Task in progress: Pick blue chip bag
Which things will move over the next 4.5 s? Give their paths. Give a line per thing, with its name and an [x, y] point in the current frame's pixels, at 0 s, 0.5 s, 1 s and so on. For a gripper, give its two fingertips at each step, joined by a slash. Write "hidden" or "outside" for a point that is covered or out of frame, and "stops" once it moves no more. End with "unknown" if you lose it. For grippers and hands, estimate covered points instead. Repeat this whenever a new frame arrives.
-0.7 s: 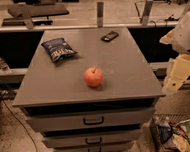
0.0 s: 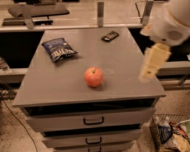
robot gripper: [144, 81]/[141, 77] [119, 67]/[117, 64] [93, 53]/[92, 50] [69, 48]/[69, 45] [48, 58]/[51, 53] [47, 60]/[50, 55] [45, 62]/[49, 56] [48, 61]/[51, 55] [51, 60]/[54, 54] [56, 50]/[58, 48]

